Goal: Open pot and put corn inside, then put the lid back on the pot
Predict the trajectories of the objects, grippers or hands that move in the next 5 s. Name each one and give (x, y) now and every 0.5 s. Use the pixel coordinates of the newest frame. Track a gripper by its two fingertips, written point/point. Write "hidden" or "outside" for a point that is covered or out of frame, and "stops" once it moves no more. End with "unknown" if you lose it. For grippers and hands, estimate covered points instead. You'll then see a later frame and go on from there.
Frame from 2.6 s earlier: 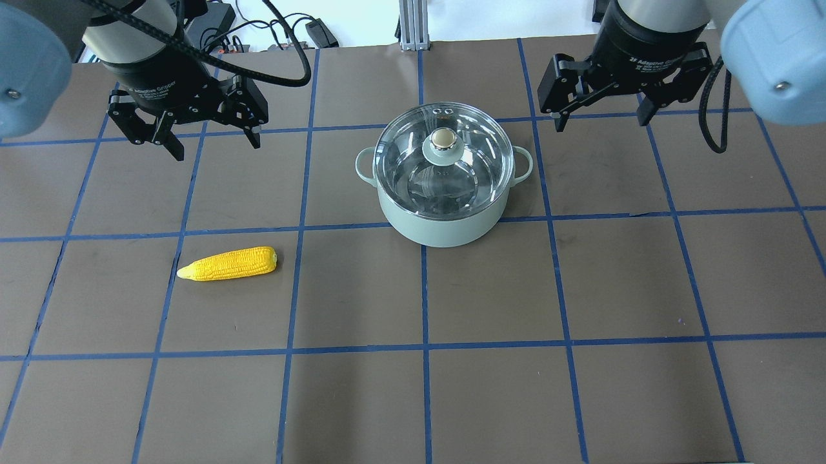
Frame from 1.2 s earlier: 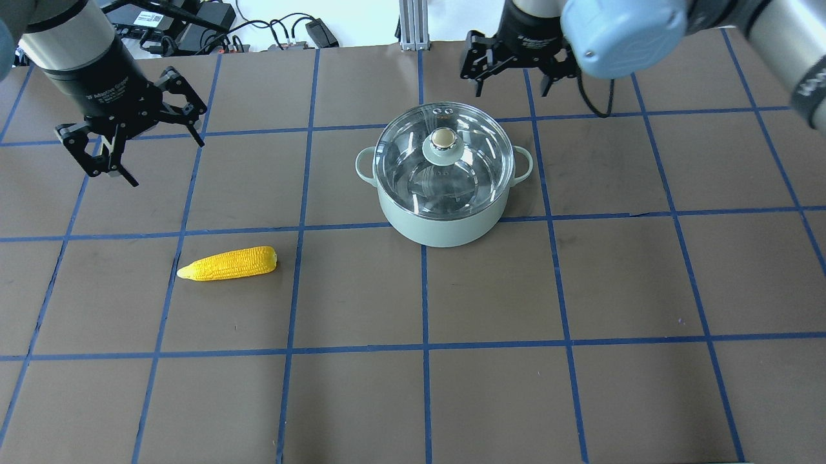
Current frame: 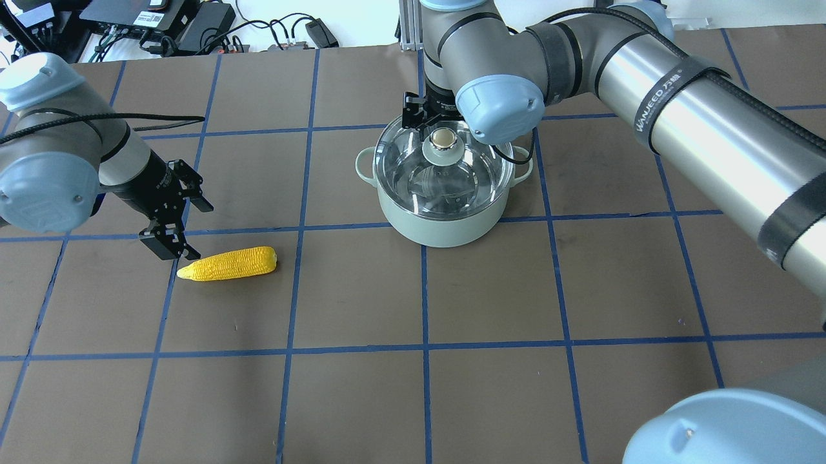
yellow corn cob: (230, 264) (230, 264) (230, 264) (230, 264) (230, 264) (231, 264) (238, 241) (247, 213) (256, 186) (302, 143) (369, 126)
glass pot lid with knob: (443, 160) (443, 160) (443, 160) (446, 160) (446, 157) (458, 136) (511, 145) (569, 159) (628, 173) (635, 174) (635, 174)
robot's left gripper: (196, 255)/(208, 212) (217, 267)/(224, 227) (224, 275)/(231, 237) (218, 280)/(225, 243) (217, 286)/(223, 250) (220, 289)/(225, 257) (230, 287)/(232, 271) (233, 268)/(235, 256) (251, 205)/(255, 192) (286, 150)/(290, 136) (368, 142)/(371, 127)
robot's right gripper: (425, 142)/(476, 143) (426, 142)/(474, 143) (428, 142)/(470, 143) (434, 144)/(462, 145) (433, 141)/(460, 142) (440, 117)/(469, 117) (537, 111)/(572, 108) (610, 143)/(648, 141) (616, 146)/(654, 144) stops

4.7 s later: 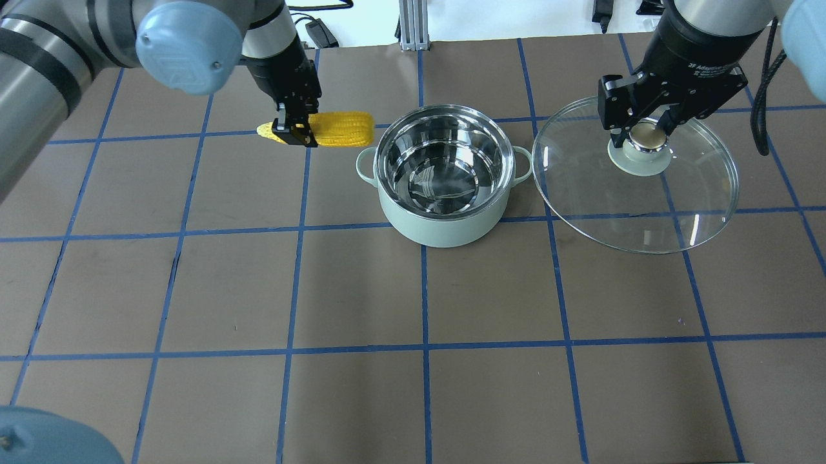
yellow corn cob: (319, 129) (393, 125) (422, 132) (431, 137) (433, 149) (439, 165) stops
glass pot lid with knob: (635, 174) (635, 174) (635, 174) (635, 174) (635, 174) (635, 174) (603, 158) (552, 141) (455, 138) (440, 144) (443, 151)
robot's left gripper: (311, 147)/(315, 132) (387, 140)/(390, 125) (418, 149)/(418, 135) (426, 155)/(425, 141) (427, 160)/(425, 143) (431, 166)/(428, 123) (383, 125)/(394, 72) (211, 86)/(254, 35) (147, 78)/(213, 56) (105, 86)/(178, 87) (104, 84)/(177, 87)
robot's right gripper: (617, 146)/(655, 143) (617, 146)/(655, 142) (617, 146)/(655, 142) (617, 146)/(655, 143) (617, 146)/(654, 143) (617, 147)/(654, 143) (614, 139)/(651, 135) (541, 118)/(575, 115) (434, 117)/(463, 116) (428, 126)/(456, 126) (429, 132)/(456, 132)

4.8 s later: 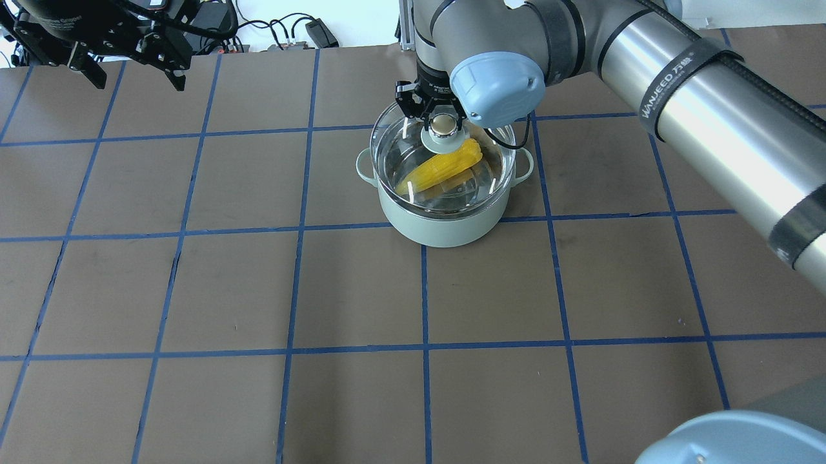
robot's right gripper: (429, 131)/(457, 131) (431, 136)/(458, 135) (432, 135)/(459, 135) (431, 136)/(458, 136) (431, 139)/(458, 138) (431, 139)/(458, 139) (432, 143)/(458, 142) (430, 146)/(457, 146) (430, 146)/(456, 146) (431, 147)/(458, 147) (424, 132)/(474, 130)

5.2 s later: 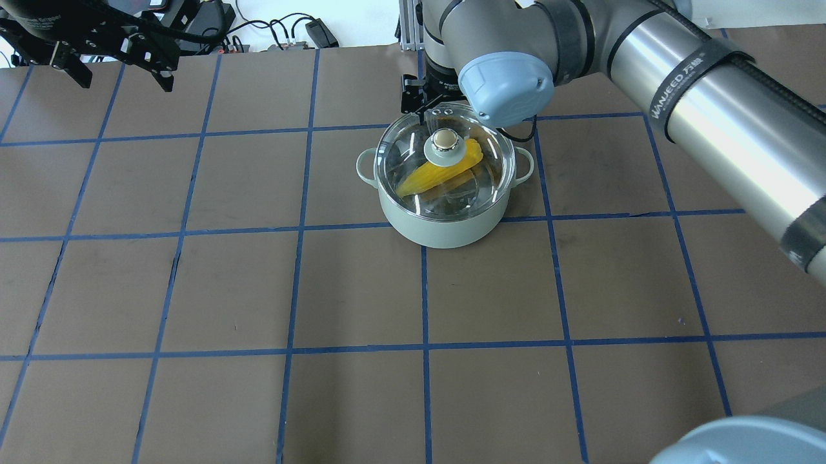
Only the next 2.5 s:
robot's right gripper: (425, 125)/(478, 121) (497, 97)/(560, 94) (574, 106)/(646, 101) (578, 112)/(652, 106) stops

